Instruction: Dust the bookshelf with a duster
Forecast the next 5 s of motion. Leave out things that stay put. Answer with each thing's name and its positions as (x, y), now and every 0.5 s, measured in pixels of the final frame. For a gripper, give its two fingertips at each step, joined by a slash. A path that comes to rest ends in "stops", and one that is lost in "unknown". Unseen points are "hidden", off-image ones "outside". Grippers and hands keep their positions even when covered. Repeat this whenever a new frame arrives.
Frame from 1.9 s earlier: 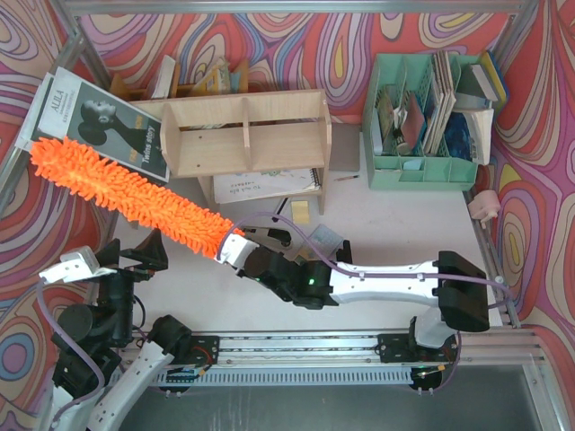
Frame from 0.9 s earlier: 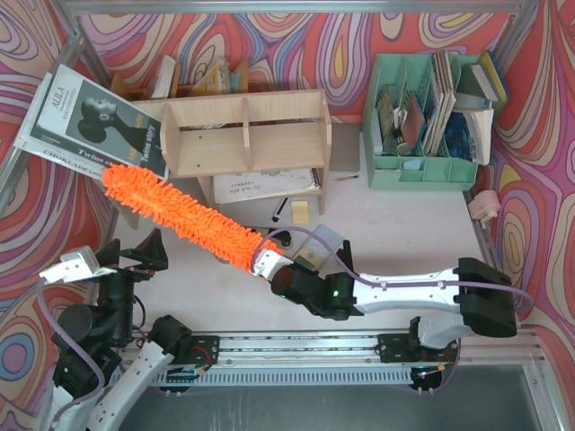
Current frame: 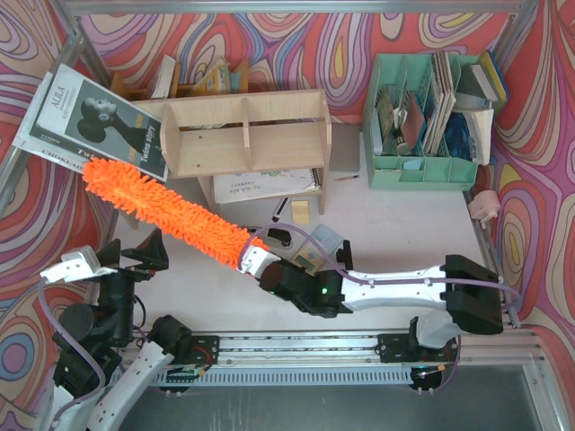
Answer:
orange fluffy duster: (198, 225) (219, 233) (167, 209) (190, 226) (217, 232) (186, 220) (161, 223) (207, 239) (216, 240) (221, 239) (215, 235)
robot's right gripper: (275, 271)/(279, 264) (295, 279)/(299, 272) (252, 257)/(257, 249) (274, 272)/(278, 264) (302, 285)/(307, 278) (267, 270)/(272, 262) (246, 266)/(250, 258) (285, 283)/(289, 275) (294, 285)/(299, 278) (287, 284)/(292, 277) (288, 289)/(293, 282)

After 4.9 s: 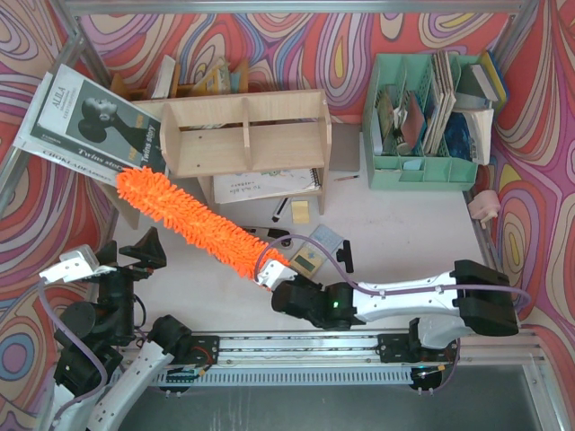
orange fluffy duster: (220, 237) (182, 221) (141, 200) (142, 193) (142, 186) (156, 188) (159, 187) (159, 188) (165, 188) (157, 188) (159, 189)
robot's right gripper: (293, 288)/(297, 281) (258, 281)/(264, 274) (213, 273)/(219, 266) (223, 277)/(229, 271) (210, 271)/(217, 265) (212, 275)/(219, 269) (215, 273)/(222, 268) (211, 274)/(217, 268) (214, 276)/(221, 271) (205, 278)/(211, 272) (212, 277)/(219, 272)

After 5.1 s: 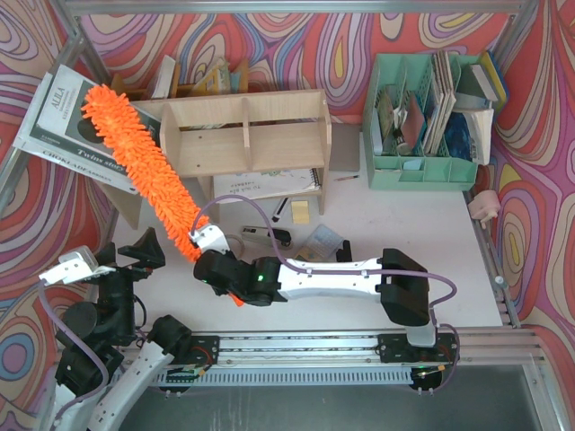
orange fluffy duster: (161, 189) (153, 189) (166, 189) (146, 193) (168, 188) (153, 191) (145, 188) (127, 144) (162, 136) (187, 141) (214, 144)
robot's right gripper: (211, 277)/(218, 272) (202, 280)/(209, 274) (216, 276)/(223, 271) (207, 282)/(213, 276) (216, 274)/(224, 269) (202, 282)/(209, 275) (209, 279)/(216, 273) (202, 238)/(210, 231) (241, 215)/(248, 209) (248, 229)/(255, 222) (271, 221)/(279, 216)

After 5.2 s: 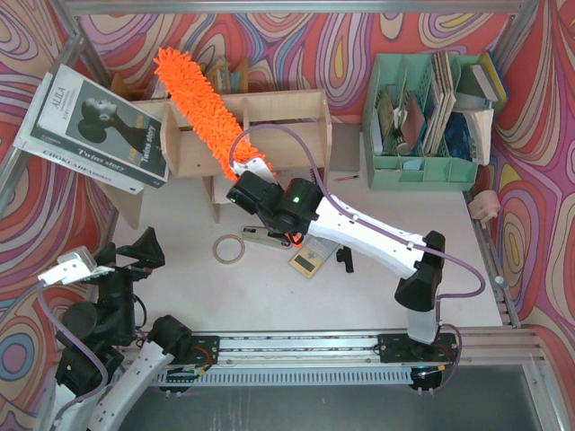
orange fluffy duster: (226, 141) (207, 138) (219, 148) (243, 129) (211, 129) (219, 134) (229, 130) (251, 125) (275, 134) (282, 131) (273, 129)
robot's right gripper: (276, 218)/(283, 213) (257, 224)/(264, 218) (268, 233)/(275, 228) (296, 216)/(304, 212) (259, 228)/(267, 222) (253, 239)/(260, 233) (279, 217)/(287, 212) (307, 208)/(315, 203) (312, 216)/(320, 211) (342, 206)/(350, 202) (318, 208)/(326, 204)

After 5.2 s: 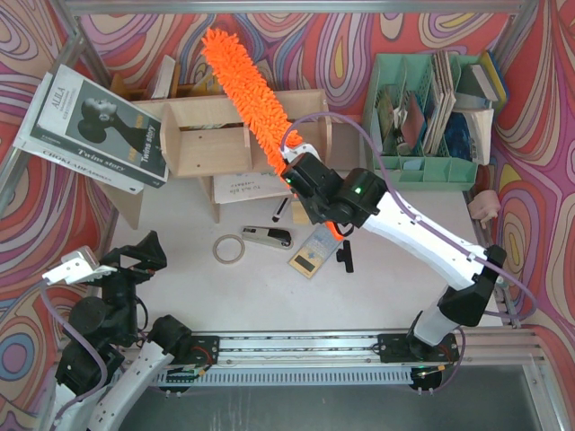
orange fluffy duster: (270, 127) (297, 129) (290, 129) (281, 134) (302, 130) (308, 112) (286, 121) (279, 138) (317, 115) (336, 116) (347, 123)
robot's right gripper: (314, 210)/(322, 206) (332, 211)/(340, 207) (336, 209)/(345, 204) (322, 214)/(330, 209) (341, 211)/(350, 207) (350, 198)/(359, 194) (311, 211)/(320, 205) (322, 215)/(330, 210) (357, 198)/(366, 194) (367, 203)/(377, 199) (383, 207)/(393, 204)

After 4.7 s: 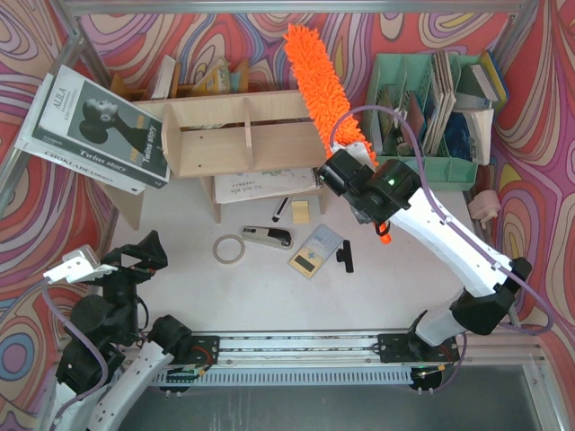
orange fluffy duster: (338, 127) (354, 119) (344, 115) (350, 112) (357, 110) (257, 141) (227, 210) (238, 220) (229, 226) (225, 214) (235, 221)
robot's right gripper: (370, 212)/(379, 208) (384, 205)/(393, 203) (363, 203)/(372, 200) (367, 206)/(376, 204) (373, 199)/(383, 196) (307, 232)/(316, 227) (283, 296)/(291, 290) (276, 307)/(284, 302) (260, 312)/(268, 307) (259, 300)/(267, 296) (265, 302)/(273, 298)

